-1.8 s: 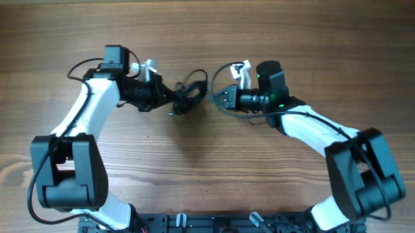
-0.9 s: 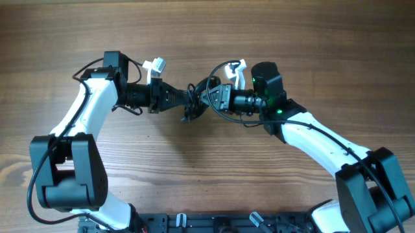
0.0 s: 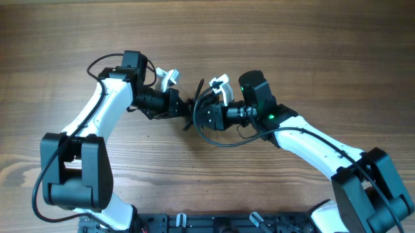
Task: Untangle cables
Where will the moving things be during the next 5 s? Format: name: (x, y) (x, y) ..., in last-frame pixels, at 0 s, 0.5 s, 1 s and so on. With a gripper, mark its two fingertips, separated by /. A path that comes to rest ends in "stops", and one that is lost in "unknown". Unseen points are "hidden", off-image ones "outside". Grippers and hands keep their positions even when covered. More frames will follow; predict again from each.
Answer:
coiled black cable bundle: (197, 109) (195, 108) (202, 103) (222, 96) (203, 109) (208, 105) (212, 93) (214, 99) (205, 100) (201, 99) (198, 102)
single black USB cable: (199, 102) (198, 101) (204, 96) (221, 91) (209, 103) (210, 97) (211, 86) (212, 90) (205, 91) (204, 92) (203, 97)
robot's left gripper: (190, 113)/(190, 113) (190, 114)/(190, 114) (194, 115)/(195, 115) (185, 116)/(188, 115) (198, 109)/(203, 107) (206, 112)/(206, 112) (212, 110)/(212, 110) (208, 113)/(208, 113) (197, 114)/(197, 114) (195, 93)/(195, 93) (186, 86)/(186, 86)
robot's right gripper: (193, 118)/(197, 117) (189, 116)/(196, 112) (208, 83)/(208, 83) (241, 83)/(241, 83) (220, 90)/(220, 90) (218, 83)/(218, 83) (219, 72)/(219, 72) (232, 70)/(232, 70) (249, 85)/(251, 88) (242, 94)/(243, 93) (225, 109)/(231, 110)

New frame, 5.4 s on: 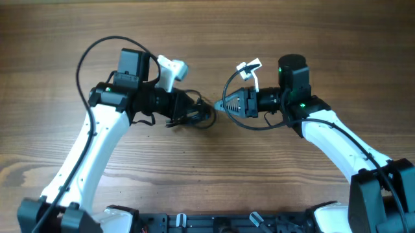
coiled black cable bundle: (193, 113) (193, 115) (194, 142) (193, 151) (193, 152) (195, 153) (198, 156) (202, 150) (206, 131) (203, 118) (206, 119)
single black USB cable: (196, 111) (197, 115) (197, 148) (195, 156) (191, 156) (194, 158) (201, 160) (205, 151) (209, 127) (202, 109) (206, 113)
robot's left gripper: (193, 102)/(193, 102) (195, 104)/(195, 104) (191, 133)/(196, 134) (182, 151)/(182, 151) (179, 158)/(179, 158) (182, 157)/(188, 156) (187, 151)/(192, 150) (193, 165)/(196, 165) (196, 126)/(197, 126) (190, 110)/(190, 110) (195, 113)/(195, 113)
robot's right gripper: (216, 106)/(217, 104) (210, 104)/(215, 102) (215, 109)/(221, 108) (219, 112)/(227, 112) (220, 111)/(228, 111) (220, 110)/(229, 110) (221, 110)/(230, 110) (221, 110)/(230, 110) (222, 100)/(228, 100) (210, 96)/(212, 96) (208, 109)/(209, 109)

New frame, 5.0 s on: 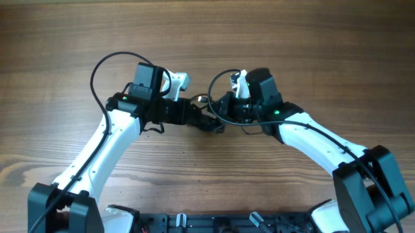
coiled black cable bundle: (206, 119) (197, 119) (208, 123) (209, 128) (205, 130) (201, 131) (197, 133) (197, 129) (202, 122) (205, 122) (202, 127)
single black USB cable: (206, 113) (198, 107) (209, 109) (210, 117) (207, 119) (204, 121) (203, 123) (202, 120) (203, 113) (204, 112) (204, 117)
robot's left gripper: (195, 113)/(195, 113) (181, 104)/(181, 104) (199, 110)/(199, 111) (203, 113)/(203, 113) (202, 111)/(202, 111) (199, 109)/(199, 109) (199, 108)/(199, 108) (198, 103)/(198, 104) (198, 104)/(198, 104) (199, 104)/(199, 104) (202, 106)/(202, 106)
robot's right gripper: (208, 109)/(209, 109) (225, 119)/(225, 119) (231, 85)/(231, 85) (213, 115)/(213, 115) (209, 118)/(209, 117) (208, 118)/(209, 118) (202, 122)/(203, 121) (200, 123)/(201, 123) (202, 111)/(205, 109) (212, 106)/(217, 104) (211, 110)/(214, 107)

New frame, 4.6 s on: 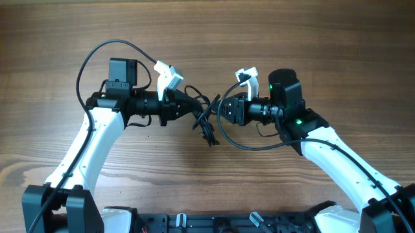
coiled black cable bundle: (206, 122) (202, 129) (199, 130) (199, 131) (198, 131) (196, 130) (201, 126) (210, 123) (205, 118) stops
single black USB cable: (204, 112) (204, 118) (202, 120) (205, 121) (206, 122) (208, 122) (206, 116) (213, 112) (207, 107) (202, 106) (203, 107)
robot's left gripper: (200, 105)/(200, 105) (201, 105)/(201, 106) (201, 105)/(201, 105) (203, 106)/(203, 106) (202, 106)/(202, 106) (202, 105)/(202, 105) (202, 105)/(202, 105) (205, 106)/(205, 106) (195, 100)/(195, 100) (192, 99)/(192, 99) (195, 100)/(195, 100)
robot's right gripper: (212, 106)/(217, 104) (209, 113)/(213, 111) (208, 120)/(211, 119) (206, 115)/(209, 113) (208, 122)/(212, 122) (206, 122)/(210, 122) (207, 107)/(209, 107) (220, 100)/(220, 99) (275, 58)/(275, 57) (229, 103)/(239, 89) (213, 102)/(222, 94)

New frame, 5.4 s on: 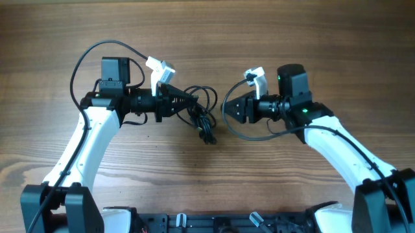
coiled black cable bundle: (202, 119) (205, 119) (217, 112) (223, 106) (228, 97) (234, 104) (240, 111) (235, 113) (206, 96) (179, 82) (174, 91)
single black USB cable: (202, 107) (206, 108) (218, 97) (224, 85) (222, 78) (223, 83) (229, 85) (232, 91) (226, 85) (217, 80) (198, 95)
robot's left gripper: (195, 100)/(195, 100) (200, 102)/(200, 102) (202, 102)/(202, 102) (189, 89)/(189, 89) (173, 88)/(190, 83) (192, 99)/(201, 112) (221, 101)/(224, 128) (230, 106)/(233, 115) (180, 89)/(182, 89) (167, 92)/(168, 92) (171, 91)/(172, 91)
robot's right gripper: (222, 108)/(231, 103) (214, 97)/(221, 94) (240, 66)/(241, 65) (258, 33)/(259, 33) (241, 41)/(241, 41) (237, 46)/(237, 46) (227, 54)/(227, 54) (214, 64)/(214, 64) (274, 73)/(275, 73) (309, 85)/(309, 85) (271, 90)/(281, 90)

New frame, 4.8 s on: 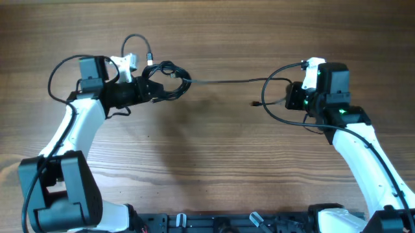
coiled black cable bundle: (166, 80) (185, 107) (167, 129) (165, 129) (173, 98) (181, 87) (183, 90) (169, 106) (136, 106) (139, 106) (149, 103)
single black USB cable: (205, 81) (187, 117) (180, 150) (181, 155) (183, 126) (185, 113) (190, 111) (230, 85) (250, 97) (358, 49) (332, 69)
robot's left gripper: (159, 87)/(161, 87) (183, 91)/(189, 99) (163, 91)/(183, 93) (172, 123)/(183, 119) (183, 91)/(184, 91) (188, 86)/(189, 86) (190, 91)/(190, 91) (163, 93)/(164, 93) (120, 95)/(120, 95) (129, 93)/(129, 93) (141, 90)/(141, 90)
robot's right gripper: (288, 88)/(290, 88) (250, 81)/(263, 72) (236, 100)/(248, 92) (227, 111)/(241, 103) (227, 106)/(241, 100) (203, 101)/(210, 96) (199, 91)/(205, 89) (298, 79)/(298, 79) (348, 88)/(348, 88) outside (385, 70)/(404, 91)

